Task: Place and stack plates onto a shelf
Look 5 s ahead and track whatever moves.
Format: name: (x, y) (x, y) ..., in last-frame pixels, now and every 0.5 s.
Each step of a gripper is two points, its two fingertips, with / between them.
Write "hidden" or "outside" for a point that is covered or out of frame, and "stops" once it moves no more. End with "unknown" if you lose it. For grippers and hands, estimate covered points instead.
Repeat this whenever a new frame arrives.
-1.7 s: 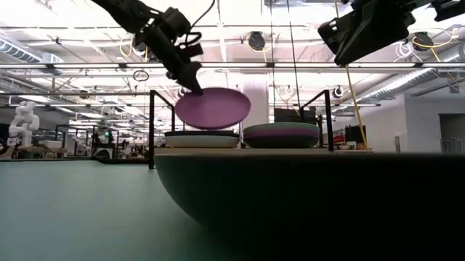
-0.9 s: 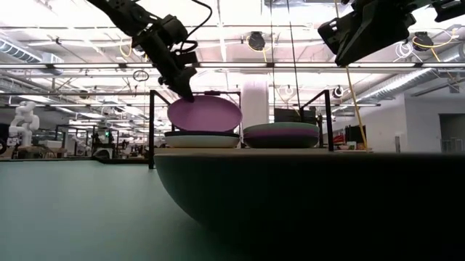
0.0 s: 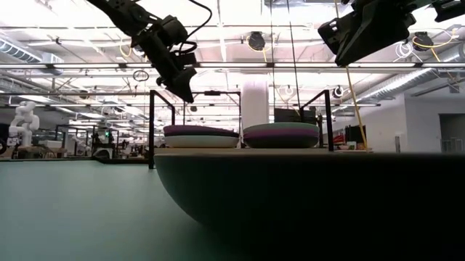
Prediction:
robot's left gripper: (189, 102)/(192, 102) (191, 106)/(192, 107) (193, 116)/(193, 116) (177, 125)/(177, 125) (174, 126)/(174, 126) (174, 126)/(174, 126) (177, 127)/(177, 127) (176, 127)/(176, 127) (177, 127)/(177, 127) (179, 126)/(179, 126) (181, 128)/(181, 128)

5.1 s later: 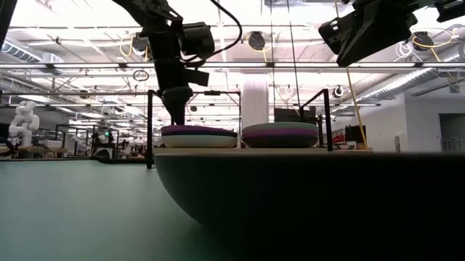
robot's left gripper: (181, 128)/(181, 128) (179, 128)/(179, 128) (178, 127)/(178, 127) (174, 120)/(174, 120) (178, 124)/(178, 124) (178, 126)/(178, 126) (179, 122)/(179, 122) (190, 94)/(190, 94) (185, 83)/(185, 83) (171, 85)/(171, 85) (171, 84)/(171, 84)
robot's right gripper: (344, 64)/(341, 65) (343, 63)/(340, 64) (343, 63)/(340, 64) (343, 64)/(340, 64) (343, 64)/(340, 64) (343, 64)/(340, 64) (345, 65)/(341, 66) (355, 68)/(352, 69) outside/(464, 34) outside outside

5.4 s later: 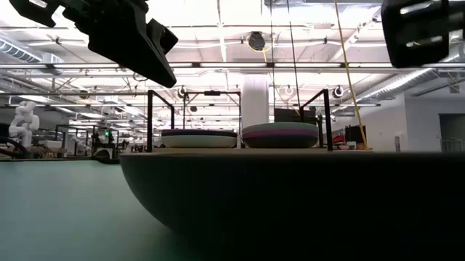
black plate: (334, 197) (339, 192) (341, 186) (323, 105) (278, 65) (265, 73) (263, 90) (261, 106) (266, 113) (272, 117) (279, 122)
robot's right gripper: outside outside outside outside (362, 72)/(362, 72) (291, 91)/(291, 91) (270, 97)/(270, 97) (275, 105)/(275, 105) (285, 112)/(285, 112) (289, 114)/(289, 114) (291, 117)/(291, 117)

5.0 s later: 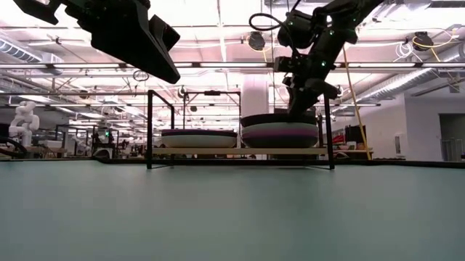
robot's left gripper: (175, 80)/(175, 80) (175, 80)/(175, 80) (176, 79)/(176, 79) (178, 76)/(178, 76) (179, 74)/(179, 74) (183, 70)/(183, 70) (183, 70)/(183, 70) (187, 64)/(187, 64) (187, 63)/(187, 63) (191, 58)/(191, 58) (213, 30)/(209, 27)
robot's right gripper: (291, 117)/(291, 117) (293, 123)/(293, 123) (292, 123)/(292, 122) (294, 123)/(292, 121) (302, 82)/(297, 80) (370, 62)/(355, 68) outside outside outside outside outside

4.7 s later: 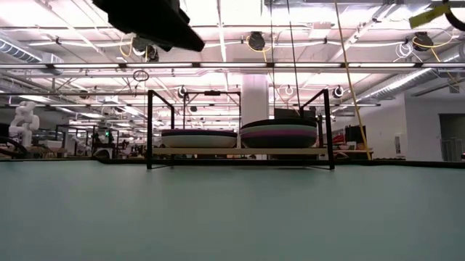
beige plate: hidden (458, 133) (441, 105) (426, 84) (416, 73) (415, 76) (413, 69) (410, 62) (407, 57) (403, 54) (373, 67)
robot's left gripper: (200, 47)/(199, 47) (232, 11)/(226, 6) (258, 17)/(242, 26) (305, 30)/(292, 53) (343, 52)/(329, 78) (328, 68)/(317, 80) (324, 73)/(321, 75) (339, 56)/(325, 71) (340, 78)/(332, 86) (336, 82)/(334, 84) (303, 110)/(301, 111)
robot's right gripper: outside outside (433, 114)/(433, 114) (399, 111)/(398, 111) (386, 111)/(386, 111) (390, 111)/(390, 111) (390, 110)/(390, 110) (395, 110)/(395, 110) (393, 109)/(393, 109) (378, 97)/(375, 104) (344, 65)/(342, 75)

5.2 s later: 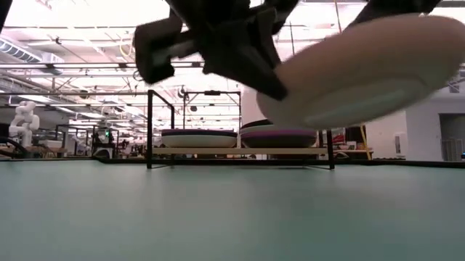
beige plate: (360, 73) (293, 46) (261, 70) (237, 87) (223, 96) (209, 105) (200, 116) (198, 124) (198, 131) stops
robot's left gripper: (285, 95)/(284, 96) (248, 53)/(246, 53) (232, 61)/(231, 62) (225, 84)/(224, 84) (218, 90)/(218, 90) (207, 99)/(207, 99) (196, 112)/(196, 113) (195, 118)/(195, 118) (194, 117)/(194, 119) (199, 115)/(200, 117) (212, 106)/(212, 106)
robot's right gripper: (345, 36)/(342, 46) (357, 17)/(350, 28) outside/(364, 4) outside (377, 6)/(377, 6) (377, 6)/(377, 6) (377, 6)/(377, 6) (377, 6)/(377, 6) (377, 6)/(377, 6) (378, 6)/(378, 6) (379, 17)/(379, 17)

